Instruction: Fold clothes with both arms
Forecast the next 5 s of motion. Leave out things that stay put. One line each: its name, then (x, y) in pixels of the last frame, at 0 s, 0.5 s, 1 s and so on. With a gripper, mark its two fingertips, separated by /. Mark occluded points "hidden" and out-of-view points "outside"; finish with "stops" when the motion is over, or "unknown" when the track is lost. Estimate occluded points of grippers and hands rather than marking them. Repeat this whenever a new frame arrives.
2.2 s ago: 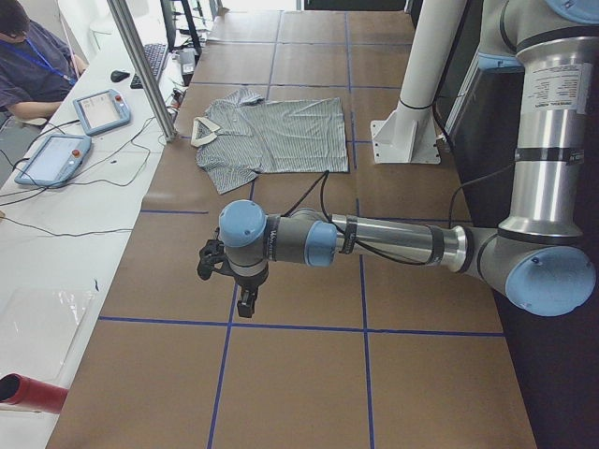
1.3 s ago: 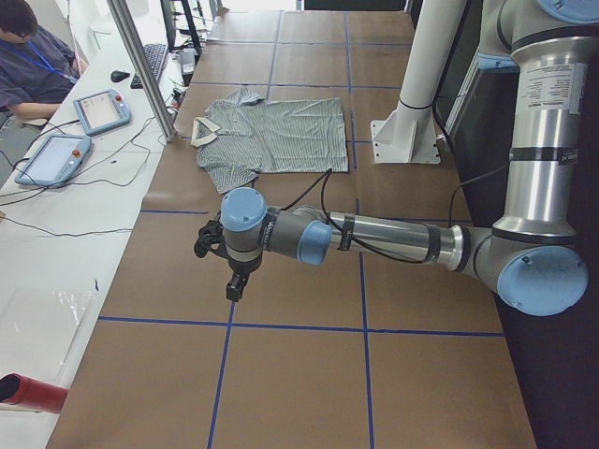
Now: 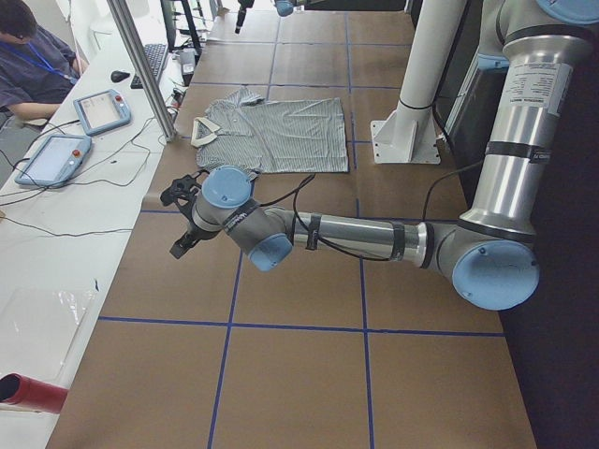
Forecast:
robot's right gripper: (239, 34)/(240, 28) (230, 66)/(233, 60) (236, 84)/(238, 78) (241, 90)/(242, 84) (242, 92)/(244, 86) (242, 92)/(244, 86) (243, 93)/(244, 87) (243, 91)/(243, 91) (240, 89)/(240, 89) (234, 97)/(234, 97) (235, 108)/(235, 108)

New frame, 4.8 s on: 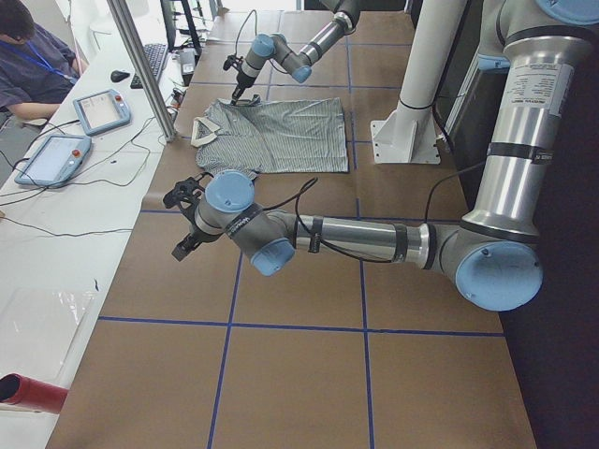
robot's left gripper: (182, 253)/(208, 232) (182, 253)/(208, 231) (181, 245)/(207, 225) (183, 214)/(207, 194) (197, 190)/(213, 169) (209, 186)/(215, 165) (220, 190)/(223, 172) (220, 192)/(225, 177) (219, 194)/(224, 180) (215, 196)/(219, 185) (215, 198)/(218, 188)
robot's right gripper: (234, 105)/(234, 105) (235, 110)/(236, 108) (228, 103)/(233, 94) (225, 69)/(228, 59) (234, 38)/(233, 29) (244, 29)/(242, 21) (248, 28)/(245, 20) stops

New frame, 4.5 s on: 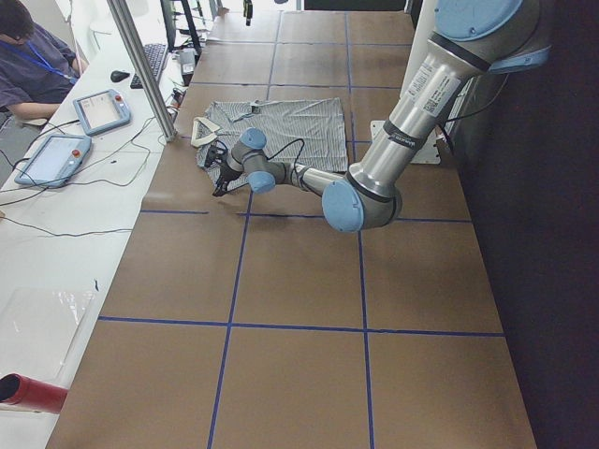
robot's left gripper: (215, 196)/(219, 184) (215, 198)/(218, 188) (215, 196)/(218, 186) (215, 195)/(218, 185) (216, 195)/(218, 186) (217, 195)/(219, 186) (218, 195)/(220, 187) (220, 187)/(220, 187) (219, 161)/(219, 161) (227, 143)/(228, 143) (229, 145)/(229, 145)

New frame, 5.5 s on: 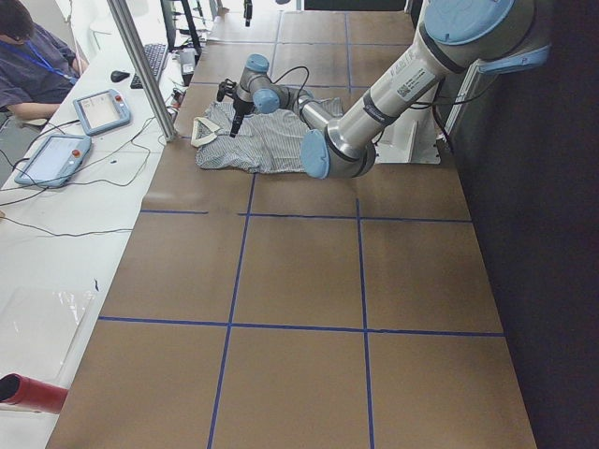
robot's left gripper: (233, 137)/(236, 126) (249, 134)/(256, 118) (283, 141)/(289, 123) (323, 156)/(324, 137) (339, 168)/(338, 158) (342, 172)/(341, 163) (344, 173)/(343, 165) (343, 170)/(343, 169) stops
robot's right gripper: (249, 29)/(247, 22) (261, 44)/(262, 38) (301, 66)/(304, 59) (328, 80)/(330, 75) (333, 83)/(335, 77) (333, 83)/(335, 77) (333, 83)/(335, 77) (333, 83)/(335, 77) (333, 87)/(336, 82) (331, 100)/(334, 95) (334, 104)/(336, 98)

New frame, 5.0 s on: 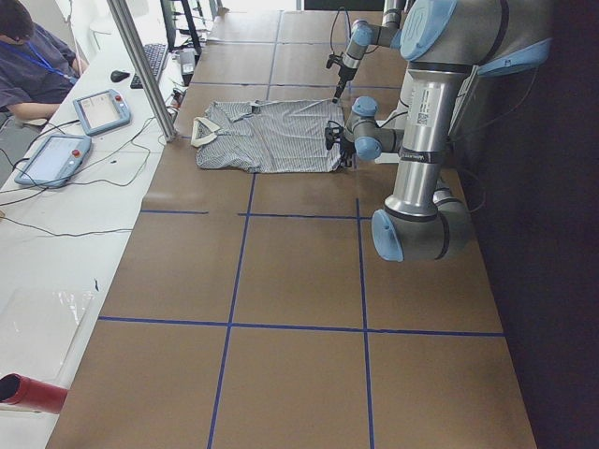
striped polo shirt: (271, 137) (271, 136) (271, 136) (285, 132) (293, 130) (285, 131) (277, 133) (272, 135) stops
robot's left gripper: (340, 167)/(340, 167) (340, 167)/(340, 166) (340, 165)/(340, 165) (353, 139)/(353, 139) (361, 116)/(361, 115) (317, 118)/(317, 118) (276, 126)/(277, 126) (251, 144)/(251, 144) (239, 163)/(239, 163) (239, 169)/(239, 169) (241, 169)/(245, 160)
robot's right gripper: (334, 104)/(336, 99) (335, 104)/(337, 101) (335, 101)/(335, 101) (343, 78)/(343, 78) (352, 53)/(352, 53) (325, 57)/(325, 57) (290, 58)/(290, 57) (265, 79)/(265, 79) (250, 96)/(250, 96) (249, 99)/(249, 99) (245, 96)/(248, 91)

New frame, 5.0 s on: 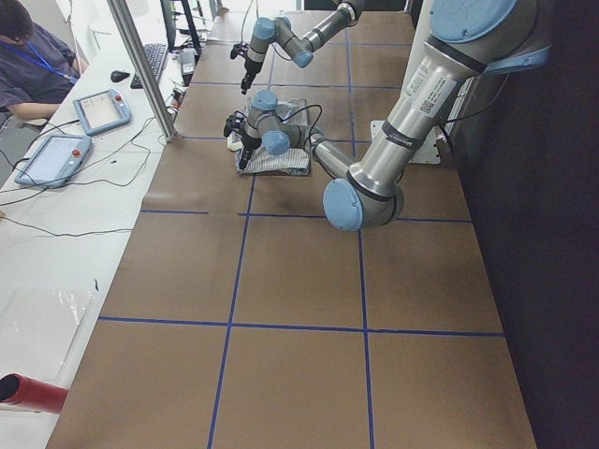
striped polo shirt: (271, 138) (271, 138) (271, 138) (270, 138) (270, 138) (270, 139) (266, 148) (259, 158) (246, 164) (238, 167) (238, 167)
robot's left gripper: (243, 169)/(247, 159) (273, 173)/(278, 155) (296, 176)/(297, 164) (303, 175)/(303, 165) (304, 172)/(305, 169) (304, 174)/(304, 173) (270, 188)/(270, 187) (226, 195)/(226, 195) (189, 195)/(189, 195) (175, 201)/(180, 194) (170, 197)/(184, 183)
robot's right gripper: (245, 95)/(248, 90) (245, 89)/(251, 79) (245, 88)/(251, 79) (245, 89)/(251, 79) (245, 89)/(251, 79) (245, 89)/(251, 79) (245, 89)/(251, 79) (245, 89)/(251, 79) (244, 88)/(250, 79) (242, 93)/(248, 84) (234, 112)/(241, 105)

